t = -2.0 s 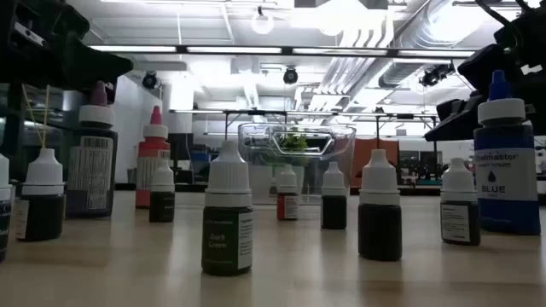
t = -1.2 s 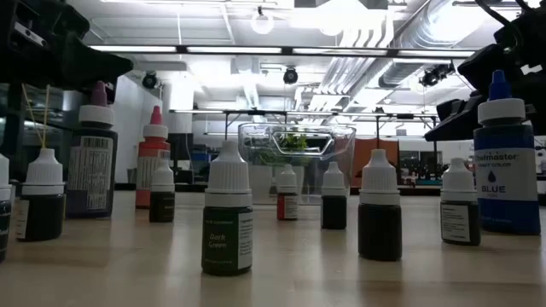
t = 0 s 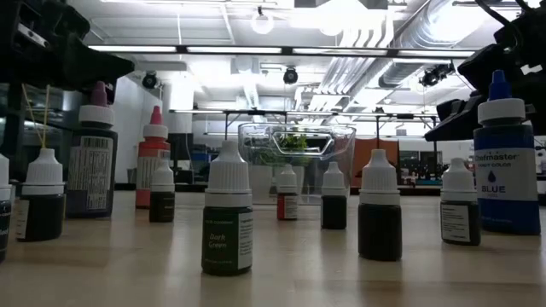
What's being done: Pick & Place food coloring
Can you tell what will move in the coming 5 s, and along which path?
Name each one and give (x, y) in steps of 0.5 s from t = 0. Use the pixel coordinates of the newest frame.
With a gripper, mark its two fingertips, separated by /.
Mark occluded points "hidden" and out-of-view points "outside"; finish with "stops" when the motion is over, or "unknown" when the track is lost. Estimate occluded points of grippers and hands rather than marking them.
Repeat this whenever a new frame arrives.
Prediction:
left gripper: (134, 66)/(113, 96) (132, 65)/(112, 100) (141, 50)/(116, 89) (159, 22)/(130, 49) (161, 2)/(136, 18) (149, 17)/(139, 24) (134, 45)/(150, 57) (126, 76)/(158, 88) (131, 112)/(162, 117) (143, 125)/(169, 128) (144, 136)/(166, 133)

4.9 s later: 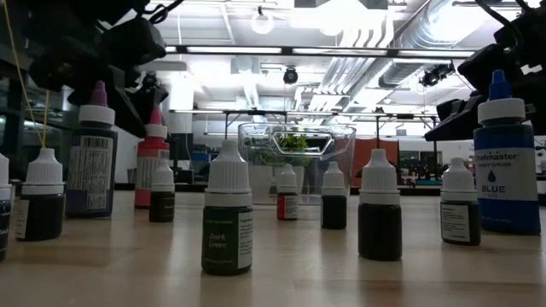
large pink food coloring bottle: (154, 160) (153, 160) (152, 160) (155, 153) (184, 88) (212, 61) (235, 87) (249, 122) (257, 147) (255, 155) (255, 167)
left gripper: (144, 137)/(165, 133) (145, 133)/(166, 132) (148, 132)/(164, 129) (153, 125)/(164, 122) (181, 60)/(188, 59) (208, 37)/(216, 34) (228, 66)/(239, 62) (241, 101)/(253, 100) (248, 126)/(262, 127) (247, 137)/(261, 136) (246, 149)/(263, 148)

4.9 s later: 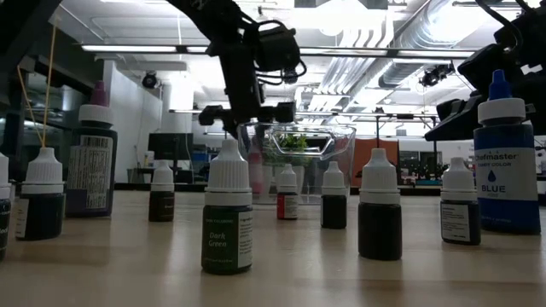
left gripper: (247, 148)/(262, 148) (244, 150)/(265, 149) (251, 138)/(270, 137) (279, 77)/(294, 73) (308, 38)/(319, 34) (349, 34)/(360, 30) (396, 44)/(408, 38) (446, 81)/(467, 70) (473, 96)/(493, 85) (491, 106)/(508, 96) (497, 116)/(514, 104)

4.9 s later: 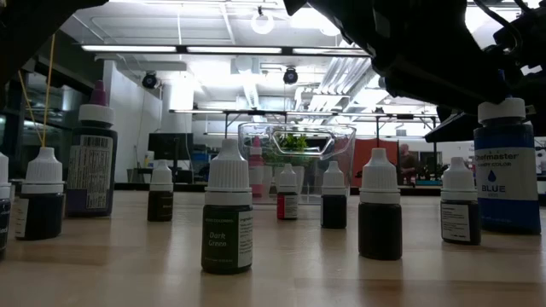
large blue food coloring bottle: (506, 159) (506, 159) (506, 159) (505, 158) (503, 153) (502, 149) (465, 137) (406, 120) (347, 103) (312, 108) (293, 127)
left gripper: (495, 115)/(514, 103) (504, 117)/(516, 105) (513, 119)/(519, 108) (516, 120)/(519, 108) (513, 118)/(516, 107) (509, 116)/(513, 105) (470, 108)/(476, 98) (407, 96)/(415, 89) (343, 83)/(354, 79) (307, 90)/(318, 87) (287, 109)/(298, 106)

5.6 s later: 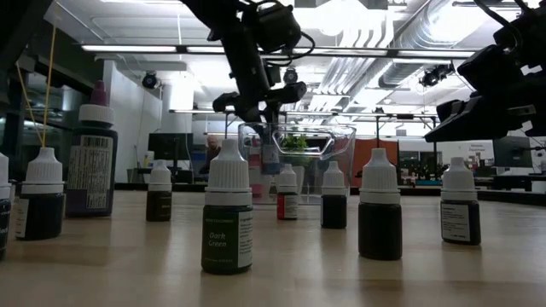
large blue food coloring bottle: (270, 149) (273, 170) stops
left gripper: (264, 132)/(274, 130) (267, 153)/(280, 150) (266, 151)/(283, 147) (271, 135)/(287, 131) (287, 84)/(301, 83) (274, 46)/(285, 39) (213, 41)/(222, 37) (125, 63)/(135, 72) (109, 73)/(125, 82) (94, 83)/(116, 93) (69, 98)/(114, 108)

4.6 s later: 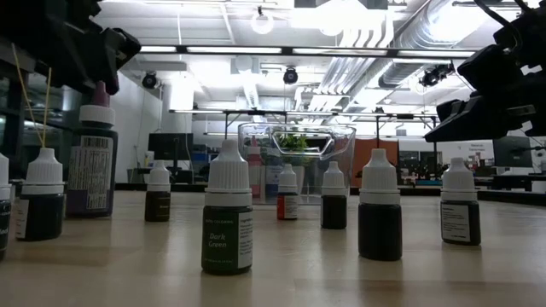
large purple food coloring bottle: (93, 156) (93, 156) (93, 156) (94, 152) (95, 147) (96, 142) (156, 55) (230, 44) (292, 80) (306, 123) (297, 140)
left gripper: (90, 85)/(114, 95) (64, 101)/(114, 111) (83, 105)/(124, 118) (88, 105)/(124, 118) (94, 105)/(124, 118) (100, 105)/(125, 118) (154, 29)/(172, 35) (222, 24)/(236, 18) (281, 62)/(298, 55) (297, 104)/(310, 101) (289, 119)/(302, 118)

